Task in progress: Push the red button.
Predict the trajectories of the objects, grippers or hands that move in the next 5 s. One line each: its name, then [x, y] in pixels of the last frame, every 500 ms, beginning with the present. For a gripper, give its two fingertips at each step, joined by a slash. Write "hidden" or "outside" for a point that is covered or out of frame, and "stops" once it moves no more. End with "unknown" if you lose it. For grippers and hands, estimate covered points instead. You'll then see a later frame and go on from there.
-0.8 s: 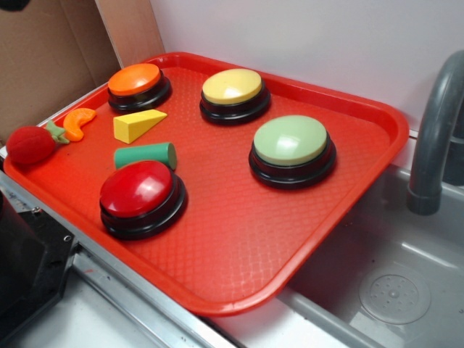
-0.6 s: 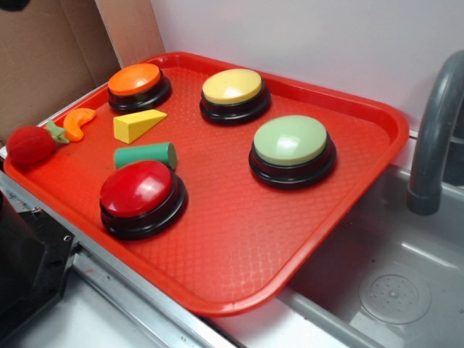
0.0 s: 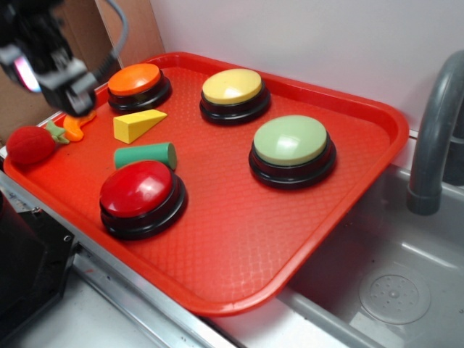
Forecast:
robot's right gripper: [40, 86]/[78, 105] [111, 147]/[162, 145] [130, 168]/[177, 177] [130, 165]/[177, 179] [126, 157]/[174, 171] [141, 177]/[187, 189] [111, 145]/[156, 163] [97, 114]/[140, 131] [81, 104]/[124, 124] [68, 89]/[109, 110] [63, 80]/[105, 102]

